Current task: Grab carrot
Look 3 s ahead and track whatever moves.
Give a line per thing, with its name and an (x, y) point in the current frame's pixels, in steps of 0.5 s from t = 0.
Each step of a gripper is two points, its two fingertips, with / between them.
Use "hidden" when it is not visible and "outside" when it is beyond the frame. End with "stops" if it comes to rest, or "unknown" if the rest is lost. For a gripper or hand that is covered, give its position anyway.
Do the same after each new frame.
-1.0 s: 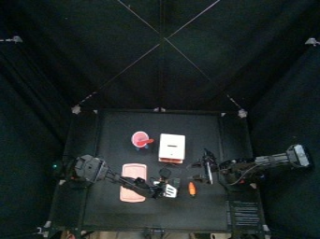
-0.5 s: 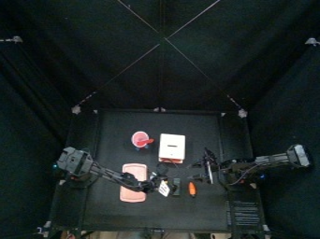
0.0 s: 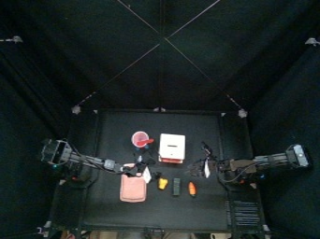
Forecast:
robot's left gripper: (159, 165)/(163, 175) (142, 159)/(144, 170) (136, 158)/(138, 169) stops
robot's right gripper: (187, 171)/(189, 166) (190, 170)/(198, 166) (191, 185)/(200, 180) (187, 189)/(196, 184) stops

